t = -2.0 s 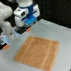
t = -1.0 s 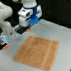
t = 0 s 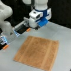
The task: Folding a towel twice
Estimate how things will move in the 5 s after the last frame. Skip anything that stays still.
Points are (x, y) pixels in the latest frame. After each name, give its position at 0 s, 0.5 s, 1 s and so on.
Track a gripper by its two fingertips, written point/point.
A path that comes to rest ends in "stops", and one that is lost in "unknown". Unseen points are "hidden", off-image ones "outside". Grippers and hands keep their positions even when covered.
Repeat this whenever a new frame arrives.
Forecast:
gripper: (37, 29)/(44, 25) (44, 31)/(51, 27) (48, 34)/(56, 30) (51, 36)/(58, 34) (53, 38)/(60, 36) (55, 40)/(62, 37) (55, 41)/(62, 39) (54, 42)/(61, 40) (54, 43)/(60, 40) (56, 43)/(60, 41) (57, 43)/(58, 42)

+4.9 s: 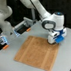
brown towel: (38, 52) (38, 52) (38, 52) (37, 52) (35, 52) (33, 50) (31, 50) (30, 49) (29, 48) (28, 47) (28, 47)
gripper: (57, 43)/(58, 42) (57, 42)/(58, 42) (55, 40)/(55, 40) (50, 41)/(50, 41) (45, 38)/(45, 38) (37, 35)/(38, 34) (31, 35)/(31, 35) (28, 35)/(28, 35) (28, 34)/(28, 34) (26, 32)/(26, 32) (25, 31)/(25, 31)

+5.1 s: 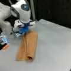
gripper: (25, 31)/(25, 31) (26, 33)/(26, 33) (25, 34)/(25, 34) (23, 34)/(23, 34) (22, 34)/(23, 34) (20, 35)/(25, 33) (18, 35)/(26, 32) (18, 32)/(26, 29) (25, 30)/(32, 28) (28, 31)/(35, 29) (29, 31)/(36, 29)

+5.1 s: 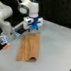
gripper: (30, 32)/(37, 30) (32, 34)/(38, 32) (34, 34)/(40, 32) (34, 34)/(40, 32) (34, 35)/(41, 33) (35, 36)/(41, 34) (35, 36)/(41, 34) (37, 36)/(39, 35) (38, 36)/(38, 36) (36, 35)/(36, 35) (33, 35)/(33, 34)

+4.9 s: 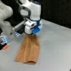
brown towel: (28, 49) (28, 49) (28, 49) (28, 50) (28, 51) (28, 52) (28, 53) (28, 54) (28, 55) (29, 55) (29, 56)
gripper: (33, 35)/(34, 35) (29, 33)/(29, 33) (26, 34)/(26, 34) (27, 36)/(28, 35) (28, 39)/(29, 39) (31, 44)/(31, 43) (32, 50)/(32, 49) (32, 55)/(32, 55) (34, 59)/(34, 58) (34, 60)/(34, 59) (34, 61)/(34, 60)

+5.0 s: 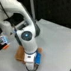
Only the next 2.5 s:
gripper: (34, 61)/(34, 60) (33, 64)/(35, 59) (32, 66)/(35, 57) (28, 62)/(31, 53) (25, 58)/(28, 49) (25, 48)/(30, 40)

